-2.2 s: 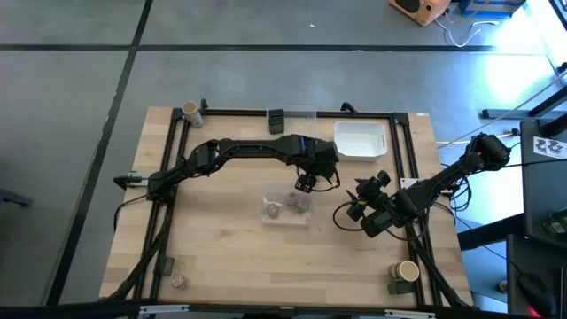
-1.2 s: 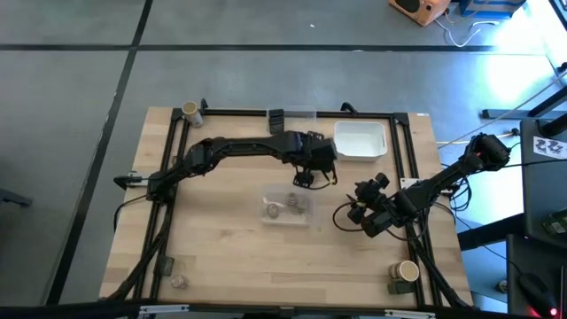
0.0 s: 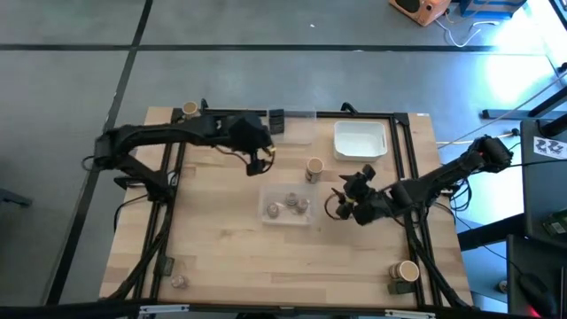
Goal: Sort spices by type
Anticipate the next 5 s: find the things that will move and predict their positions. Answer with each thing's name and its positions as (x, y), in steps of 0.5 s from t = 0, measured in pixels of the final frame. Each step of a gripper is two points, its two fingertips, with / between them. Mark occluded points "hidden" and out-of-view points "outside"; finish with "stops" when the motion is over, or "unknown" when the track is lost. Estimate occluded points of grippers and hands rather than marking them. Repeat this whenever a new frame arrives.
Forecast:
spice jar with tan lid: (314, 171) (314, 171) (314, 171) (314, 171) (314, 171) (314, 171) (324, 156) (332, 147) (340, 137) stops
robot's left gripper: (271, 142)/(273, 163) (259, 152)/(261, 173) stops
robot's right gripper: (332, 188)/(340, 176) (318, 170)/(324, 158) (314, 154)/(321, 142) (307, 168)/(316, 151) (310, 172)/(319, 156) (309, 171)/(316, 159) (320, 157)/(329, 144) (343, 131)/(356, 122) (341, 131)/(353, 123) (337, 134)/(350, 126) (338, 132)/(353, 121)

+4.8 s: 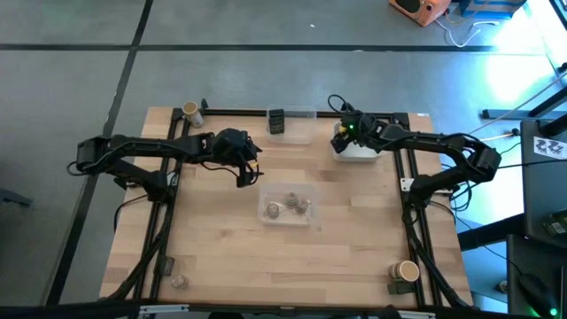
spice jar with tan lid: (404, 271) (404, 271) (404, 271) (404, 271) (404, 271) hidden (404, 271) (404, 271) (404, 271) (400, 267) (378, 245)
robot's left gripper: (262, 152)/(264, 173) (262, 152)/(264, 173) (265, 160)/(266, 182) (273, 176)/(272, 198) (284, 192)/(282, 215) (291, 207)/(288, 229) (291, 205)/(289, 228) stops
robot's right gripper: (337, 135)/(352, 125) (340, 134)/(355, 122) (337, 156)/(350, 139) (340, 197)/(349, 178) (354, 237)/(360, 218) (363, 267)/(368, 249) (372, 269)/(380, 247) (397, 277)/(411, 258) (400, 279)/(414, 261) (402, 276)/(413, 262) (379, 253)/(389, 237)

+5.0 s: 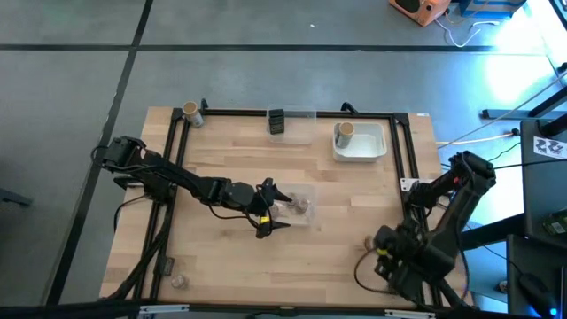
spice jar with tan lid: (378, 245) (356, 199) hidden (363, 133) (364, 134) (361, 139) (361, 140) (361, 140) (361, 140) hidden hidden
robot's left gripper: (292, 202)/(290, 225) (290, 194)/(288, 217) (277, 176)/(277, 200) (270, 165)/(272, 187) (265, 155)/(269, 177) (264, 152)/(268, 173) (264, 152)/(268, 173) (263, 151)/(269, 172) (233, 119)/(248, 135) (202, 98)/(221, 108) (190, 98)/(208, 107)
robot's right gripper: (379, 253)/(389, 237) (360, 210)/(369, 194) (362, 166)/(373, 152) (364, 143)/(375, 130) (363, 139)/(374, 129) (359, 142)/(368, 132) (358, 141)/(369, 128) (353, 130)/(365, 116) (332, 140)/(341, 122) (331, 149)/(338, 130) (332, 151)/(339, 133)

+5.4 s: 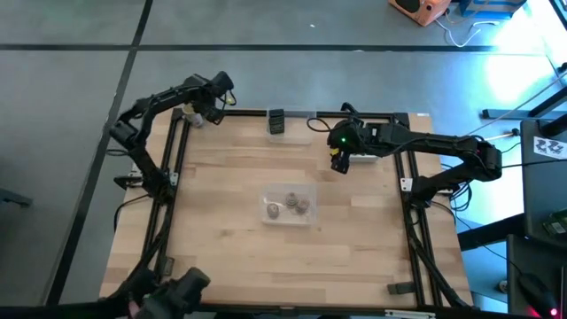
spice jar with tan lid: (193, 114) (193, 114) (192, 115) (200, 121) (207, 128) (210, 130) (210, 130) (214, 136) (212, 136) (211, 136) hidden
robot's left gripper: (189, 102)/(204, 113) (188, 101)/(202, 112) (187, 105)/(199, 117) (195, 109)/(207, 122) (206, 118)/(218, 132) (203, 115)/(216, 128) (204, 116)/(217, 127) (207, 118)/(219, 130) (204, 121)/(217, 133) (203, 125)/(216, 136) (207, 128)/(216, 137)

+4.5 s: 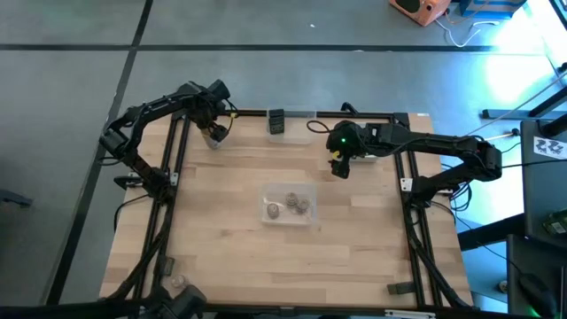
spice jar with tan lid: (211, 136) hidden hidden hidden hidden hidden (293, 161) stops
robot's left gripper: (203, 125)/(216, 136) (207, 128)/(216, 137) (222, 131)/(230, 142) (246, 137)/(253, 149) (270, 140)/(275, 154) (287, 146)/(291, 160) (291, 151)/(295, 164) (294, 150)/(298, 166) (287, 137)/(292, 154) (262, 138)/(268, 155) (249, 154)/(256, 171)
robot's right gripper: (329, 162)/(335, 143) (330, 163)/(336, 145) (333, 168)/(339, 150) (336, 176)/(342, 158) (340, 181)/(347, 162) (340, 183)/(348, 164) (340, 182)/(348, 164) (340, 183)/(348, 164) (336, 187)/(343, 168) (319, 181)/(325, 162) (304, 166)/(311, 148)

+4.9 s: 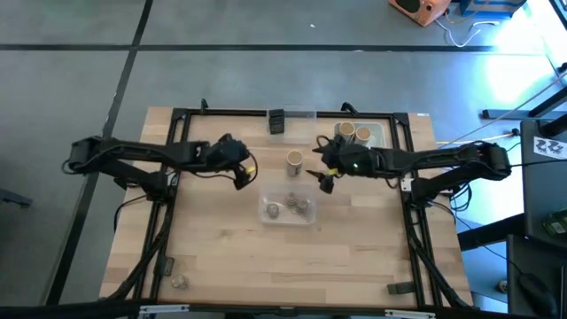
spice jar with tan lid: (293, 163) (293, 163) (293, 163) hidden hidden hidden hidden (375, 130) (373, 136) stops
robot's right gripper: (307, 170)/(314, 151) (293, 161)/(299, 143) (290, 168)/(296, 151) (290, 167)/(294, 153) (308, 151)/(314, 136) (354, 119)/(367, 105) (367, 115)/(382, 105) (368, 124)/(382, 117) (364, 130)/(379, 124) stops

